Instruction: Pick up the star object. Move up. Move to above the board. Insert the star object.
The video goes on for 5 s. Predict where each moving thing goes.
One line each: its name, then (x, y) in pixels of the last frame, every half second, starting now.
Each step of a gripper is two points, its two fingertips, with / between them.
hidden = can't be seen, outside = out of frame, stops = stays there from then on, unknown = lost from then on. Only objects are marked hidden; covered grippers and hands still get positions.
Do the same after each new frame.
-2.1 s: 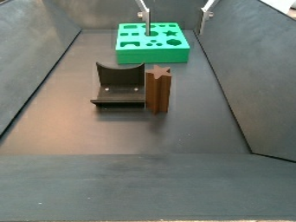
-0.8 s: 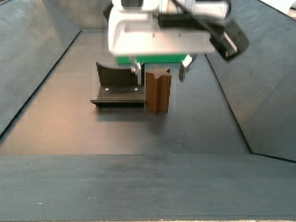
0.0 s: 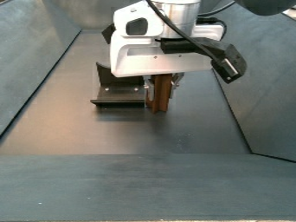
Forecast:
brown star peg: (159, 89) (158, 89) (160, 81) (162, 60) (164, 35) hidden hidden hidden hidden hidden hidden
gripper: (152, 98)/(167, 96) (152, 99)/(168, 97) (152, 90)/(169, 88) (153, 74)/(170, 73) (155, 46)/(173, 46) (157, 8)/(178, 8) outside outside outside outside outside

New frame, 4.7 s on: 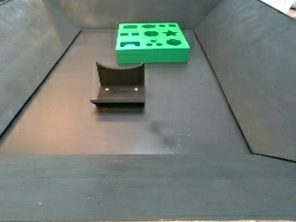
brown star peg: hidden hidden hidden (175, 1) (174, 5) (173, 10) (172, 16) (171, 18) (172, 18) (173, 18) (168, 18)
gripper: outside outside outside outside/(180, 0) (168, 10)/(179, 11) (164, 19)/(175, 19) (165, 23)/(176, 24) (166, 23)/(176, 23) (167, 24)/(177, 24) (168, 23)/(178, 23) (163, 23)/(173, 23)

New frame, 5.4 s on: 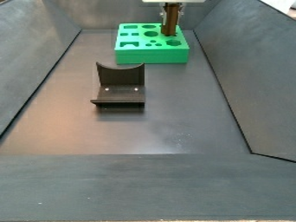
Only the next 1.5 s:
brown star peg: (170, 19) (173, 20) (174, 23) (177, 25)
gripper: (165, 24)/(175, 24) (167, 25)/(178, 25) (169, 28)/(179, 28) (170, 30)/(181, 31)

